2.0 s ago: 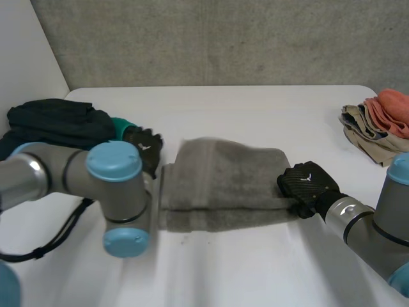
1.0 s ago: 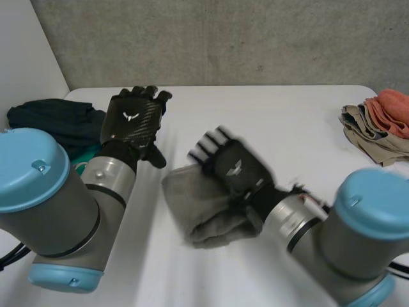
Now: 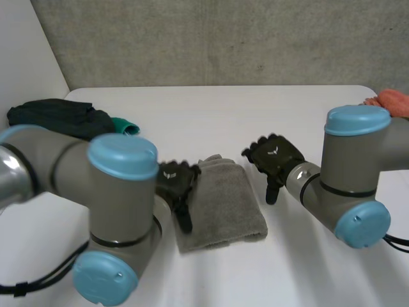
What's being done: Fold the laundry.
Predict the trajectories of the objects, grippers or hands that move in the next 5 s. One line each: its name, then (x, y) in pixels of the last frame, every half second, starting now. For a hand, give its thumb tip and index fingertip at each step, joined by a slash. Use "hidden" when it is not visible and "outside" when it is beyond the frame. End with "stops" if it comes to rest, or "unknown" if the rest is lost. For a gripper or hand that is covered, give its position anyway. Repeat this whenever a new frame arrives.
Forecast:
grey towel: (216, 205) (216, 205) (210, 199) (280, 123) (389, 56) (394, 86) (398, 115) stops
dark navy shorts: (52, 137) (52, 137) (52, 137) (52, 137) hidden hidden hidden (53, 136) (79, 132) (183, 130) (203, 171)
left robot hand: (187, 231) (223, 176) (223, 178) (225, 152) (235, 131) (245, 121) (254, 112) (70, 87) (76, 135) (163, 117) (164, 173)
right robot hand: (270, 202)/(243, 153) (242, 251)/(204, 199) (231, 224)/(209, 190) (298, 138)/(283, 106) (393, 64)/(383, 35) outside outside (336, 96)/(321, 28) (307, 190)/(278, 137) (322, 181)/(297, 127) (324, 187)/(300, 133)

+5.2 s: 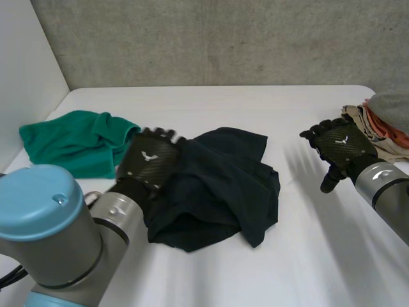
dark navy shorts: (211, 188) (204, 188) (191, 184) (194, 175) (224, 157) (240, 170) (241, 175) (246, 105) (238, 107) (235, 156) (242, 177)
left robot hand: (165, 195) (185, 157) (151, 153) (130, 154) (131, 163) (146, 178) (181, 204) (130, 88) (107, 22) (141, 72) (167, 149)
right robot hand: (324, 190)/(301, 135) (321, 196)/(298, 141) (275, 214)/(255, 158) (258, 193)/(241, 144) (286, 114)/(271, 86) (295, 128)/(275, 91) (306, 201)/(283, 156) (358, 101)/(339, 73) (346, 33)/(332, 12) (312, 77)/(294, 39) (311, 138)/(284, 89)

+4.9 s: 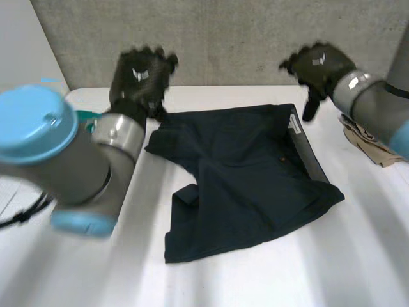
dark navy shorts: (242, 177) (242, 177) (242, 175) (237, 168) (242, 186) (254, 196) (252, 163) (256, 167) (264, 170) (245, 178) (246, 181)
left robot hand: (166, 120) (169, 265) (176, 254) (167, 211) (164, 228) (170, 221) (175, 124) (179, 145) (180, 167) (185, 155) (219, 152)
right robot hand: (307, 119)/(281, 66) (326, 216)/(297, 182) (334, 206)/(313, 179) (325, 212)/(308, 183) (337, 226)/(316, 197) (346, 198)/(323, 175) (325, 142)/(307, 120) (339, 163)/(316, 134) (327, 182)/(314, 158) (226, 191)/(202, 159) (277, 160)/(256, 105)

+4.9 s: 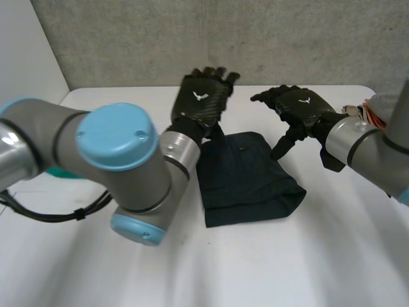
grey towel: (398, 115) (398, 115) (398, 115) (398, 115) (398, 115) (396, 122) stops
dark navy shorts: (246, 181) (247, 182) (246, 180) (241, 173) (327, 72) (388, 76) (400, 112) stops
green towel: (81, 145) (81, 145) (81, 145) (81, 145) (81, 145) (81, 145) (81, 145) (81, 145) (81, 145) (124, 159) (178, 177)
left robot hand: (222, 144) (208, 185) (226, 147) (236, 178) (247, 152) (250, 150) (211, 156) (149, 150) (86, 143) (108, 154) (150, 168)
right robot hand: (273, 157)/(252, 98) (293, 175)/(273, 129) (297, 172)/(269, 124) (273, 183)/(258, 155) outside outside outside outside (293, 189)/(261, 136) (301, 191)/(271, 137) (310, 193)/(283, 139)

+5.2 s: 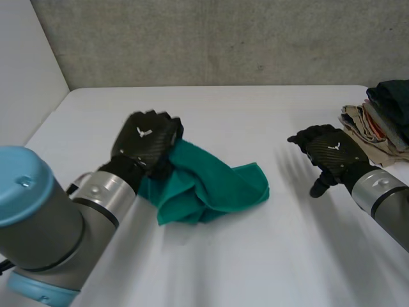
green towel: (199, 184) (190, 163) (195, 160) (189, 193) (193, 194) (203, 169) (214, 116) (213, 91) (213, 114) (217, 150) (215, 146)
left robot hand: (167, 174) (180, 144) (112, 142) (135, 168) (137, 187) (104, 162) (59, 75) (79, 60) (103, 141) (102, 191) (87, 182)
right robot hand: (314, 194)/(288, 139) (254, 180)/(245, 152) (326, 120)/(305, 102) (294, 191)/(272, 166) (295, 192)/(273, 169) (332, 142)/(310, 121) (378, 47)/(360, 30) (349, 50)/(340, 35) (327, 126)/(315, 110) (328, 171)/(314, 155) (335, 165)/(321, 149)

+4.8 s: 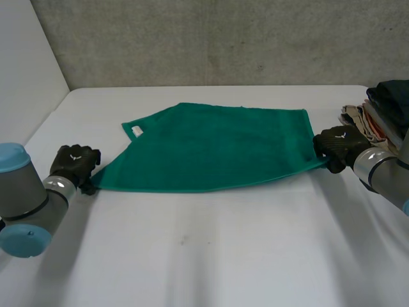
green towel: (216, 150) (214, 139) (213, 133) (209, 98) (216, 155) (219, 173) (212, 86) (212, 106) (217, 161) (220, 171) (222, 178)
left robot hand: (91, 191) (81, 168) (37, 91) (61, 49) (79, 181) (85, 176) (65, 78) (76, 136) (99, 191) (112, 174) (122, 161)
right robot hand: (331, 169)/(317, 153) (341, 158)/(326, 142) (389, 98)/(369, 77) (360, 40)/(352, 25) (353, 158)/(335, 141) (352, 169)/(333, 150) (360, 71)/(350, 52) (348, 118)/(335, 99) (340, 179)/(320, 153) (344, 175)/(322, 137) (348, 171)/(325, 124)

